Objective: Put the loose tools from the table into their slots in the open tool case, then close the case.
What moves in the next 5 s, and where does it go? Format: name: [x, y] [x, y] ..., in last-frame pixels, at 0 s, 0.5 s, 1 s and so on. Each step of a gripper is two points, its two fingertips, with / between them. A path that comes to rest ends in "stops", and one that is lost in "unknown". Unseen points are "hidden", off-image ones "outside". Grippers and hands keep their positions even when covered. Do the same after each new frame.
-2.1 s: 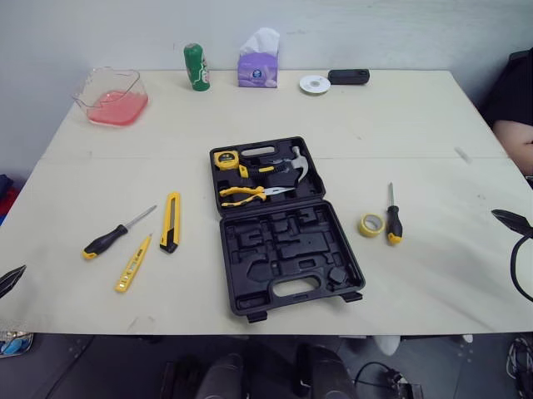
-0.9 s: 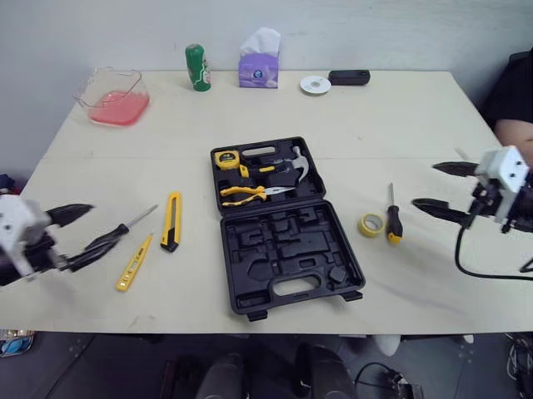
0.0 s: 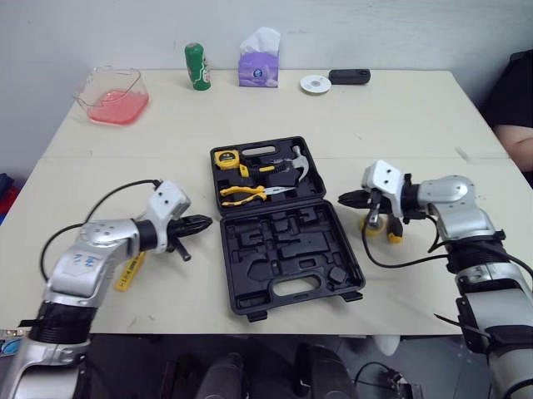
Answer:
black tool case: [281, 228] [282, 227] [285, 229] [286, 233] [287, 237] [288, 242] stops
left gripper: [212, 219]/[212, 222] [223, 221]/[223, 224] [227, 216]/[227, 221] [200, 212]/[202, 220] [173, 208]/[177, 219] [146, 204]/[152, 218] outside outside [55, 229]/[87, 253] [72, 221]/[95, 247] [104, 226]/[121, 250]
right gripper: [337, 200]/[338, 197] [329, 200]/[329, 197] [327, 206]/[328, 202] [354, 206]/[355, 201] [381, 207]/[383, 200] [407, 207]/[410, 199] [461, 236]/[471, 220] [514, 265]/[531, 241] [438, 235]/[461, 201] [364, 253]/[376, 199] [356, 258]/[365, 201]

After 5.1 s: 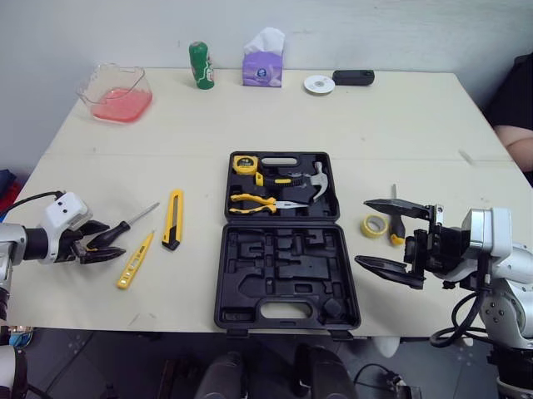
black and yellow screwdriver: [121, 229] [119, 225] [207, 201] [274, 222] [273, 229] [275, 233] [275, 233] [273, 231] stops
left gripper: [110, 227]/[127, 251] [114, 227]/[121, 239] [198, 201]/[198, 218] [261, 217]/[257, 233] [261, 224]/[256, 237] [263, 227]/[259, 240] [264, 227]/[260, 241] [264, 221]/[261, 244] [275, 206]/[269, 243] [286, 205]/[277, 230] [278, 219]/[276, 223]
right gripper: [354, 259]/[363, 202] [351, 245]/[362, 190] [381, 249]/[395, 200] [400, 261]/[418, 216] [399, 270]/[416, 224] [395, 272]/[413, 227] [391, 275]/[409, 229] [385, 274]/[403, 228] [380, 269]/[397, 223] [378, 266]/[395, 220] [378, 265]/[394, 219]

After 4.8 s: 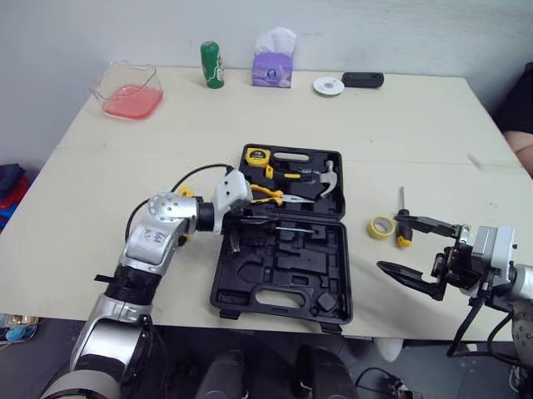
left gripper: [279, 217]/[276, 221] [278, 222]/[276, 226] [264, 214]/[266, 224] [242, 196]/[250, 217] [145, 209]/[167, 236] [55, 234]/[91, 256] [105, 204]/[136, 234] [206, 185]/[222, 230] [247, 195]/[257, 246] [249, 203]/[259, 254] [246, 200]/[256, 250]
right gripper: [376, 263]/[393, 217] [379, 267]/[396, 223] [390, 260]/[410, 218] [405, 245]/[432, 206] [451, 245]/[493, 220] [489, 251]/[530, 237] [467, 231]/[509, 218] [417, 229]/[458, 218] [395, 240]/[426, 232] [393, 235]/[415, 231] [396, 229]/[413, 226]

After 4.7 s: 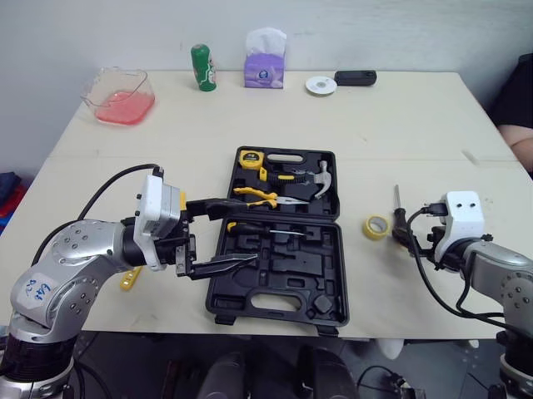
black and yellow screwdriver: [400, 218] [406, 215] [412, 212] [369, 220] [325, 228] [291, 235] [290, 238] [290, 240] stops
left gripper: [248, 205]/[258, 255] [244, 197]/[254, 246] [240, 189]/[250, 237] [225, 203]/[235, 249] [211, 217]/[220, 262] [199, 228]/[208, 272] [198, 231]/[207, 275] [197, 234]/[207, 278] [196, 237]/[206, 280] stops
right gripper: [392, 230]/[411, 228] [398, 228]/[415, 225] [404, 226]/[420, 222] [367, 231]/[378, 225] [330, 236]/[336, 228] [300, 241]/[303, 229] [299, 244]/[301, 224] [299, 246]/[299, 220] [298, 249]/[297, 215] [294, 242]/[293, 217] [286, 235]/[287, 230]

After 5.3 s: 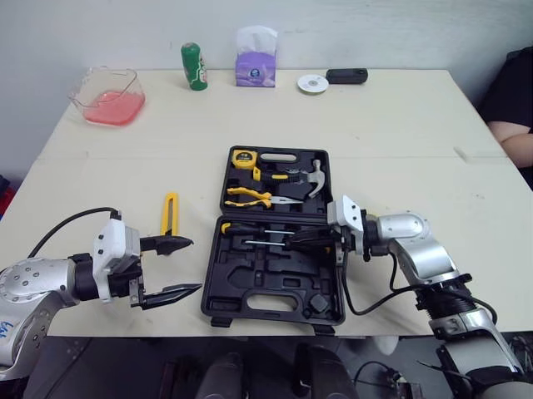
left gripper: [194, 242]/[202, 284] [192, 242]/[201, 284] [189, 241]/[199, 283] [161, 242]/[175, 281] [46, 250]/[69, 275] [7, 249]/[39, 267] [19, 240]/[60, 257] [60, 240]/[102, 252] [99, 260]/[140, 266] [112, 271]/[148, 274] [117, 268]/[143, 271]
right gripper: [283, 244]/[284, 239] [283, 246]/[283, 241] [281, 246]/[282, 242] [307, 242]/[312, 236] [429, 224]/[459, 204] [457, 213]/[494, 185] [422, 206]/[454, 176] [371, 220]/[390, 177] [335, 241]/[341, 187] [325, 246]/[327, 189] [319, 243]/[323, 185]

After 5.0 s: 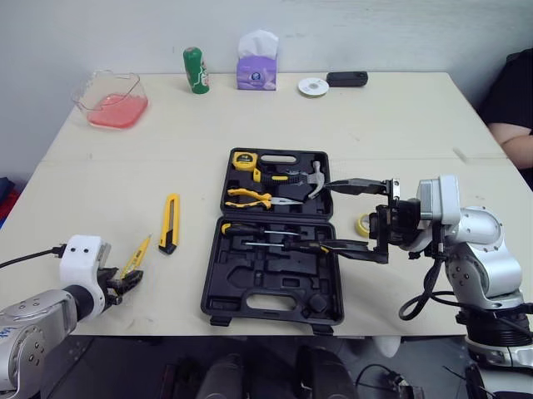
yellow voltage tester pen: [132, 265] [127, 266] [140, 216] [213, 225] [249, 242] [255, 249] [259, 252] stops
left gripper: [117, 268]/[143, 271] [117, 271]/[132, 273] [130, 221]/[144, 230] [202, 223]/[207, 239] [237, 235]/[235, 251] [242, 241]/[239, 255] [248, 244]/[244, 256] [247, 244]/[243, 256] [254, 237]/[252, 266] [255, 240]/[254, 261] [256, 244]/[255, 256]
right gripper: [319, 243]/[323, 185] [326, 254]/[329, 199] [334, 254]/[341, 201] [346, 245]/[359, 195] [352, 244]/[368, 195] [358, 260]/[369, 211] [361, 267]/[370, 218] [362, 273]/[371, 224] [365, 277]/[374, 229] [363, 272]/[372, 224] [361, 268]/[371, 220]

